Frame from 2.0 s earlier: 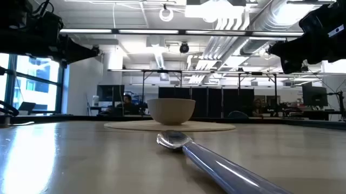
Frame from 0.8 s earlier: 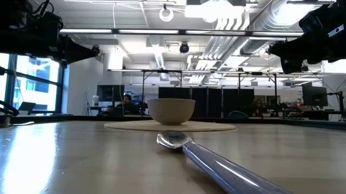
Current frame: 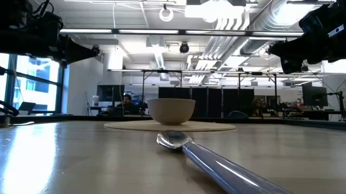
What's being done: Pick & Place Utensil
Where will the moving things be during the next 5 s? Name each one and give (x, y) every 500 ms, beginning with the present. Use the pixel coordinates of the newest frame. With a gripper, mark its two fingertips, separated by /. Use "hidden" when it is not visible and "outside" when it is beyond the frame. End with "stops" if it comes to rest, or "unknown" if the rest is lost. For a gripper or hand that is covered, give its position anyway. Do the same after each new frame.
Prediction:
spoon with lavender handle: (222, 164) (222, 164) (222, 164) (222, 164) (222, 164) (222, 164) (222, 164) (222, 164) (227, 164) (212, 157) (172, 145)
robot's left gripper: (96, 56)/(96, 56) (97, 49)/(97, 48) (81, 7)/(81, 6) (72, 4)/(71, 3) (91, 14)/(81, 2) (108, 21)/(90, 6) (164, 33)/(141, 11) (210, 127)/(180, 126) (198, 155)/(172, 164) (179, 160)/(174, 162) (117, 142)/(114, 142)

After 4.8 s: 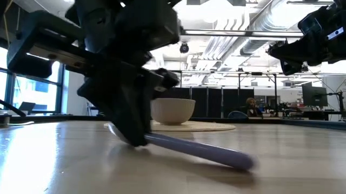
spoon with lavender handle: (182, 147) (157, 142) (133, 137) (128, 136) (128, 136) (141, 110) (162, 67) (180, 65) (187, 76) (181, 90) (179, 100)
robot's left gripper: (142, 145)/(138, 146) (109, 142)/(107, 143) (106, 139)/(92, 142) (143, 117)/(129, 117) (140, 142)/(127, 145) (134, 142)/(131, 144) (158, 76)/(156, 76) (200, 56)/(201, 55) (185, 74)/(187, 74) (182, 93)/(184, 92) (181, 100)/(182, 100)

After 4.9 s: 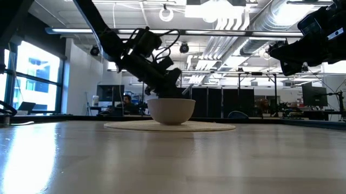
spoon with lavender handle: (178, 99) (180, 102) (181, 105) stops
metal fork: (13, 124) (13, 124) (13, 124) (13, 124) (13, 124) (13, 124) (13, 124) (13, 124) (13, 124) (17, 125) (27, 125)
robot's left gripper: (180, 97)/(182, 96) (182, 102)/(184, 102) (181, 103)/(185, 102) (174, 92)/(178, 91) (102, 83)/(104, 81) (33, 108)/(36, 109) (7, 116)/(12, 118) outside outside outside outside

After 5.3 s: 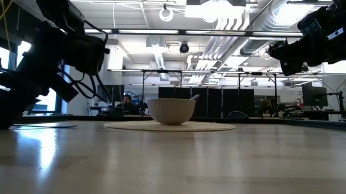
metal fork: (34, 126) (36, 126) (39, 126) (122, 82) (169, 72) (184, 80) (181, 99) (176, 103) (175, 106) stops
robot's left gripper: (4, 130)/(3, 130) (14, 130)/(12, 132) (22, 131)/(22, 131) (114, 89)/(114, 89) (173, 64)/(173, 64) (181, 85)/(181, 85) (179, 102)/(179, 102) (172, 106)/(172, 106) (171, 107)/(174, 107) (170, 97)/(172, 96) (159, 60)/(161, 59)

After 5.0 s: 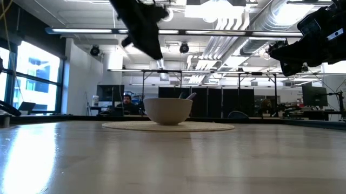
blue translucent tumbler: hidden hidden hidden hidden hidden hidden hidden hidden hidden (5, 48) (31, 67)
robot's left gripper: (159, 60)/(161, 59) outside outside outside outside outside outside outside outside outside outside

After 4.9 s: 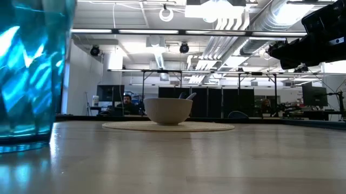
blue translucent tumbler: (23, 67) (62, 68) (73, 68) (92, 68) (116, 68) (140, 68) (143, 63) (141, 45) (137, 33) (137, 28) (149, 24)
robot's left gripper: outside (37, 42)/(1, 24) (51, 115)/(0, 124) (82, 125)/(52, 136) (117, 126)/(111, 136) (138, 126)/(137, 133) (143, 123)/(142, 127) (141, 96)/(141, 93) (133, 83)/(134, 77) (134, 76)/(137, 68) (151, 71)/(160, 60)
robot's right gripper: (271, 54)/(270, 54) (271, 54)/(270, 54) (271, 53)/(270, 53) (271, 51)/(270, 52) (270, 51)/(270, 51) (270, 44)/(270, 44) (273, 17)/(272, 18) (265, 24)/(264, 25) (224, 37)/(223, 37) (183, 41)/(178, 52) (165, 29)/(161, 52)

